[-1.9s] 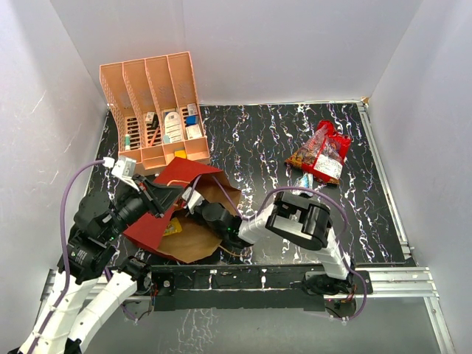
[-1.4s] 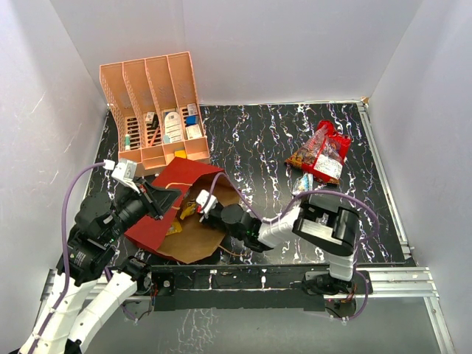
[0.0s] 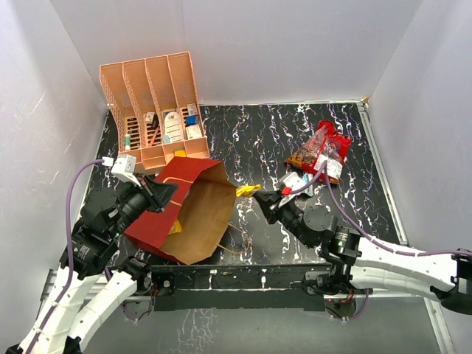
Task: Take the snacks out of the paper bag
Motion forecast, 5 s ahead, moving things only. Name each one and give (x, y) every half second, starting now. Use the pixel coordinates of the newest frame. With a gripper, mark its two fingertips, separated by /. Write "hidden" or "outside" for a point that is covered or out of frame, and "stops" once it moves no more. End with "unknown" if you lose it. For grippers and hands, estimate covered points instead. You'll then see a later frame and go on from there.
yellow snack packet: (248, 190) (276, 177) (286, 177) (283, 183) stops
yellow M&M's packet: (170, 228) (170, 228) (170, 228) (170, 228) (170, 228) (170, 228) (168, 230) (167, 230) (164, 228) (178, 221) (175, 225)
dark brown snack packet: hidden hidden hidden hidden hidden hidden (169, 213) (169, 214) hidden hidden (178, 209)
robot's left gripper: (176, 184)/(177, 184) (175, 185)/(175, 185) (178, 188)/(179, 188) (185, 191)/(185, 192) (179, 189)/(180, 189) (178, 188)/(179, 188) (176, 184)/(176, 184) (176, 185)/(177, 185) (174, 185)/(175, 185) (187, 174)/(188, 174) (175, 189)/(176, 189)
robot's right gripper: (254, 193)/(255, 192) (293, 175)/(295, 175) (285, 182)/(286, 182) (288, 176)/(299, 179) (242, 208)/(250, 198) (198, 222)/(203, 205) (181, 214)/(184, 197) (173, 199)/(178, 182) (174, 191)/(180, 176) (213, 193)/(222, 178) (204, 226)/(207, 207)

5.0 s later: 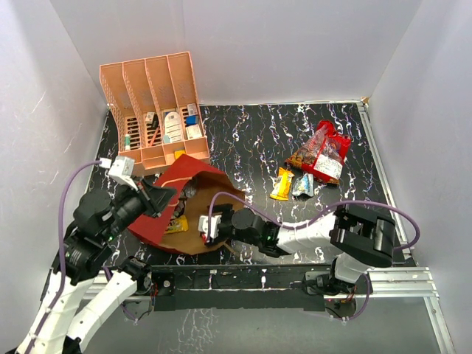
red paper bag: (186, 207) (186, 221) (185, 220) (182, 211) stops
yellow M&M's packet: (175, 225) (173, 233) hidden hidden (179, 216) (194, 216) (227, 213) (267, 195) (294, 192) (296, 198) (296, 198)
dark brown snack packet: (178, 209) (181, 217) hidden hidden hidden hidden hidden hidden hidden hidden (182, 199)
light blue snack packet: (188, 192) (193, 202) (193, 202) hidden hidden hidden hidden hidden hidden hidden hidden
robot's left gripper: (175, 189)/(176, 189) (166, 198)/(166, 198) (169, 197)/(170, 197) (173, 195)/(173, 196) (173, 199)/(174, 199) (174, 201)/(175, 201) (169, 199)/(170, 199) (176, 198)/(176, 198) (173, 198)/(174, 198) (169, 198)/(169, 198) (166, 196)/(167, 196)
robot's right gripper: (204, 226)/(207, 206) (171, 259)/(169, 238) (167, 248)/(169, 224) (170, 220)/(173, 214) (191, 213)/(193, 208) (202, 215)/(204, 210) (238, 218)/(241, 213) (278, 198)/(283, 197) (296, 195)/(301, 196) (285, 187)/(300, 189) (231, 229)/(238, 213)

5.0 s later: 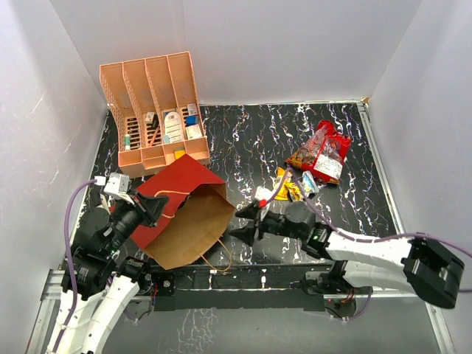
red paper bag: (182, 212) (179, 212) (176, 211) (176, 212) (175, 212) (173, 212) (173, 205) (174, 211) stops
dark brown snack packet: (182, 199) (179, 201) (176, 201) hidden hidden hidden hidden hidden (202, 222) (224, 237) (257, 212)
robot's right gripper: (228, 230)/(235, 213) (196, 227)/(201, 207) (180, 211)/(187, 195) (174, 210)/(182, 194) (176, 216)/(176, 199) (166, 213)/(163, 192) (172, 195)/(173, 187) (180, 215)/(180, 211) (187, 228)/(188, 224) (224, 241)/(225, 238) (253, 218)/(256, 217)

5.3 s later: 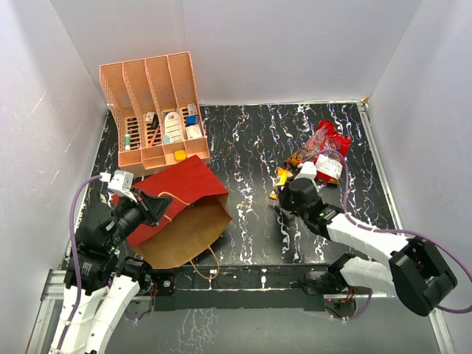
robot's left gripper: (170, 197)/(171, 197) (170, 197)/(171, 197) (171, 197)/(171, 197) (169, 197)/(170, 197) (169, 197)/(170, 197) (171, 196)/(171, 196) (176, 186)/(177, 186) (175, 184)/(176, 184) (176, 183)/(177, 184) (175, 184)/(175, 184) (174, 188)/(175, 188)
robot's right gripper: (279, 195)/(282, 195) (276, 198)/(287, 198) (266, 191)/(281, 189) (249, 202)/(262, 197) (227, 221)/(239, 209) (203, 236)/(215, 217) (192, 237)/(206, 215) (189, 229)/(201, 213) (181, 220)/(190, 208) (181, 202)/(192, 190) (185, 196)/(187, 194)

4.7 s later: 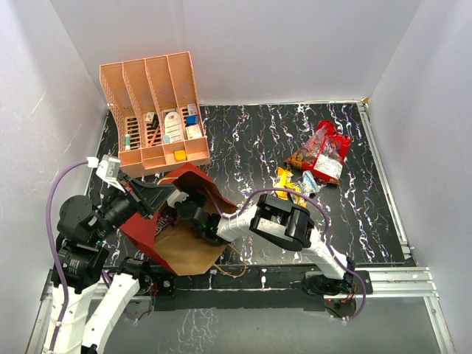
red paper bag: (178, 220) (181, 219) (181, 218) (183, 210) (185, 211) stops
purple candy packet: (164, 223) (165, 222) hidden (187, 198) stops
robot's left gripper: (174, 185)/(175, 185) (177, 189)/(178, 189) (179, 187)/(179, 187) (181, 181)/(181, 182) (176, 196)/(176, 196) (174, 197)/(175, 197) (174, 196)/(174, 197) (173, 196)/(174, 197) (173, 196)/(173, 197) (172, 197)/(173, 197) (177, 199)/(177, 199)
robot's right gripper: (182, 197)/(191, 188) (182, 196)/(184, 195) (188, 212)/(189, 210) (176, 208)/(177, 207) (189, 217)/(190, 215) (200, 235)/(201, 233) (235, 206)/(236, 204) (294, 185)/(296, 186) (311, 205)/(313, 206) (307, 191)/(319, 198) (273, 191)/(288, 191)

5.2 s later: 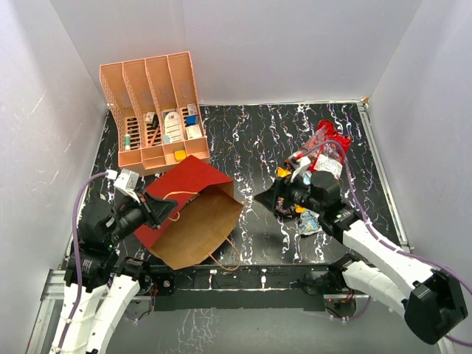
red paper bag: (187, 212) (185, 213) (184, 214) (182, 214) (179, 215) (178, 215) (177, 213) (173, 206) stops
purple candy packet: (187, 200) (187, 200) (187, 200) (186, 200) (184, 201) (184, 201) hidden hidden hidden (165, 216) (183, 219)
robot's left gripper: (176, 201)/(177, 201) (175, 202)/(175, 202) (174, 202)/(175, 202) (176, 204)/(177, 204) (166, 200)/(167, 200) stops
robot's right gripper: (254, 197)/(268, 190) (208, 245)/(213, 217) (191, 256)/(188, 226) (187, 244)/(184, 218) (179, 236)/(175, 217) (165, 225)/(162, 210) (156, 216)/(153, 202) (154, 200)/(154, 192) (160, 201)/(160, 199) (172, 214)/(171, 212) (190, 222)/(191, 219)

